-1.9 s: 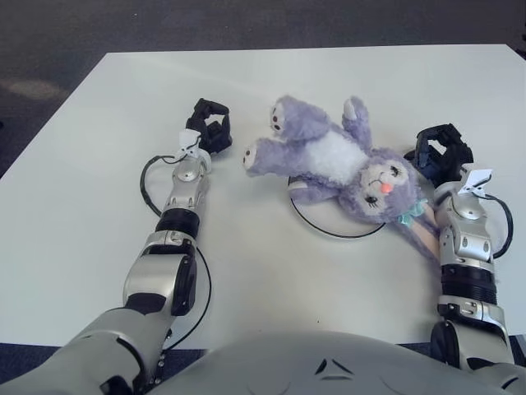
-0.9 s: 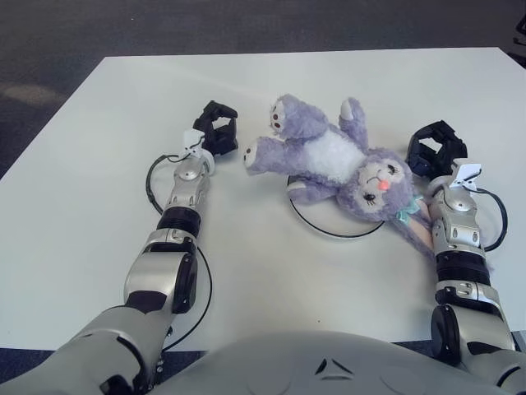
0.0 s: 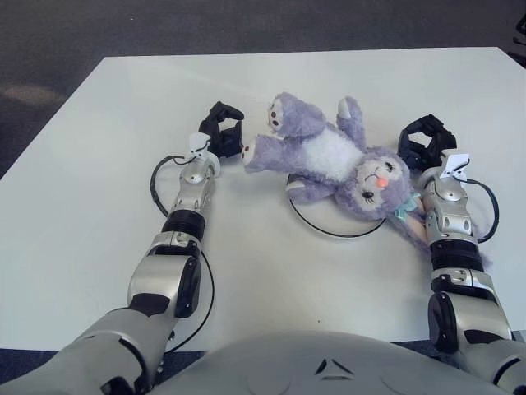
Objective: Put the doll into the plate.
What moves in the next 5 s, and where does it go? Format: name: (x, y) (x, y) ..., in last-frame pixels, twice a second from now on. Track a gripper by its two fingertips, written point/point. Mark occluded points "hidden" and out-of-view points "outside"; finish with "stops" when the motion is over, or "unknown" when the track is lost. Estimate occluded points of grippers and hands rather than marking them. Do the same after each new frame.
purple plush rabbit doll: (337, 162) (333, 161) (324, 160) (316, 159) (307, 158) (303, 158) (300, 157) (302, 157) (302, 158) (305, 159) (308, 159)
white plate with black rim: (339, 192) (336, 191) (330, 190) (323, 188) (316, 187) (312, 187) (309, 187) (311, 187) (311, 187) (314, 188) (316, 188)
left gripper: (240, 123)/(242, 118) (242, 123)/(244, 118) (242, 125)/(244, 117) (243, 128)/(245, 117) (244, 130)/(245, 117) (245, 132)/(245, 117) (244, 133)/(244, 116) (242, 130)/(241, 114) (239, 128)/(239, 114) (236, 128)/(237, 116) (235, 127)/(236, 117)
right gripper: (399, 147)/(403, 136) (394, 146)/(398, 135) (387, 144)/(390, 133) (379, 142)/(382, 131) (371, 140)/(374, 129) (367, 139)/(370, 128) (364, 139)/(367, 129) (370, 146)/(372, 135) (377, 158)/(381, 144) (382, 160)/(385, 145) (385, 161)/(388, 146)

